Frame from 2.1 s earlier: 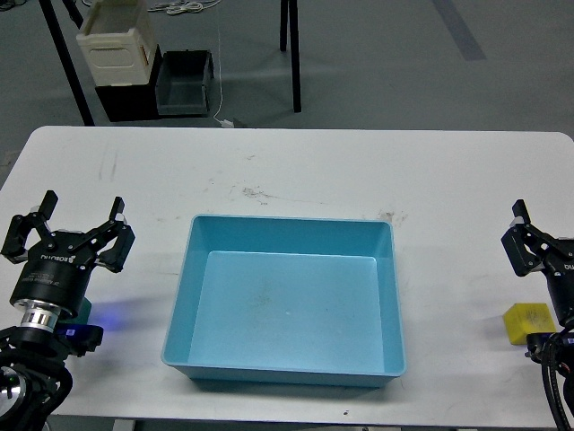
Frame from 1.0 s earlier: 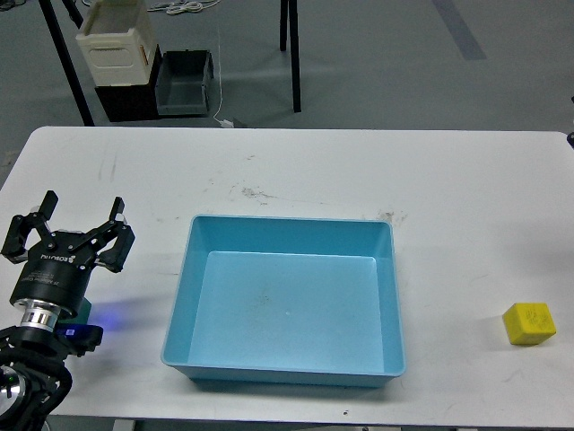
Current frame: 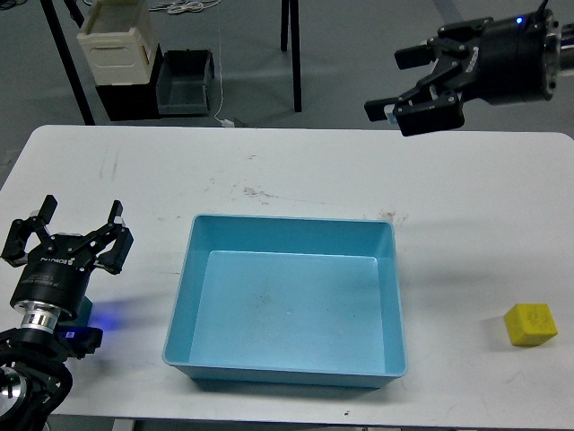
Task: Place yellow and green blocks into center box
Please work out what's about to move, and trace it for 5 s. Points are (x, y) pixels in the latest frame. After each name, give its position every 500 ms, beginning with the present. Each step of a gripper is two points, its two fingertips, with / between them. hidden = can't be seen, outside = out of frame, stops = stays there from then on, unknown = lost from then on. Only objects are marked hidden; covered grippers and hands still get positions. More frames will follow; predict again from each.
yellow block: (529, 323) (529, 323) (529, 323) (529, 323) (529, 323) (529, 323) (529, 323) (532, 321) (529, 304) (493, 187) (334, 169)
left gripper: (51, 197)/(117, 202) (53, 198)/(119, 204) (56, 201)/(120, 207) (57, 203)/(121, 208) (58, 205)/(122, 209) (59, 205)/(123, 210) (58, 207)/(122, 212) (56, 206)/(120, 210) (56, 205)/(120, 210) (58, 202)/(122, 206) (54, 194)/(118, 198)
right gripper: (366, 110)/(396, 59) (440, 231)/(459, 174) (490, 307)/(503, 251) (493, 337)/(503, 282) (517, 335)/(530, 283) (520, 345)/(534, 294) (515, 340)/(527, 294) (503, 334)/(511, 302) (500, 317)/(508, 286) (462, 202)/(473, 170) (309, 193)/(312, 153)

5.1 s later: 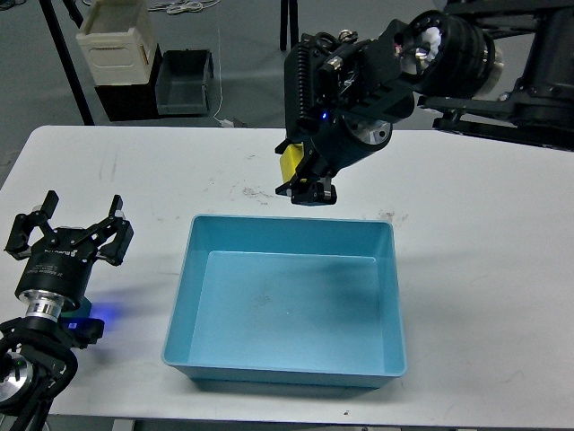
yellow block: (300, 165) (301, 236) (323, 287) (324, 300) stops
left gripper: (53, 192)/(117, 197) (41, 176)/(108, 182) (25, 158)/(94, 165) (10, 127)/(80, 148) outside outside outside outside (83, 216)/(116, 249) (62, 263)/(92, 301) (44, 283)/(76, 320)
right gripper: (276, 191)/(276, 150) (282, 260)/(279, 219) (305, 310)/(306, 269) (272, 269)/(282, 218) (179, 92)/(195, 67) (222, 1)/(250, 0) (375, 29)/(416, 3) (497, 95)/(528, 56) (561, 160)/(572, 152) (572, 183)/(572, 182) (572, 188)/(572, 186)

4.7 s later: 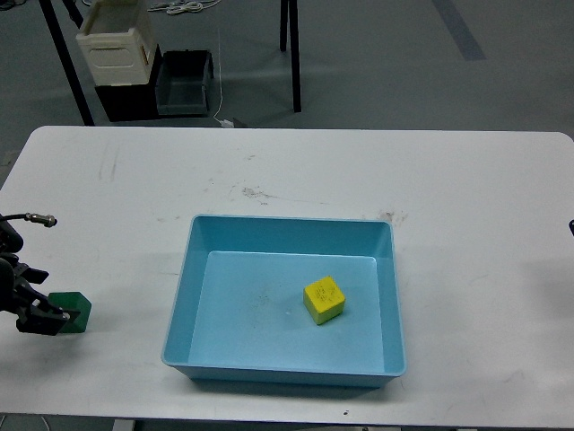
green block: (66, 312) (66, 312) (66, 312) (66, 311) (66, 309) (69, 253) (135, 186) (270, 228) (277, 263) (266, 283) (271, 297)
left gripper: (48, 276)/(79, 315) (40, 289)/(73, 325) (48, 288)/(79, 322) (55, 291)/(83, 323) (59, 293)/(84, 322) (64, 240)/(90, 265) (125, 175)/(155, 197) (268, 208)/(282, 252) (279, 242)/(285, 288) (268, 257)/(275, 306) (288, 215)/(311, 263)
right gripper: (572, 186)/(572, 184) (572, 190)/(572, 189) outside outside outside outside outside outside outside (572, 205)/(572, 205) (572, 203)/(572, 203)

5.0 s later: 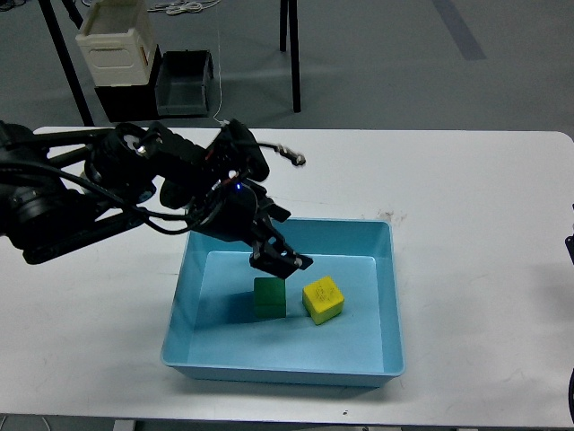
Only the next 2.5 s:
left gripper: (289, 215)/(311, 262) (156, 55)/(197, 110) (57, 22)/(123, 71) (18, 68)/(95, 103) (33, 126)/(103, 149) (47, 180)/(110, 192)
right gripper: (572, 203)/(572, 203) (570, 173)/(572, 172) (566, 158)/(572, 157) (555, 161)/(572, 160) (534, 177)/(572, 178) (515, 193)/(572, 194)

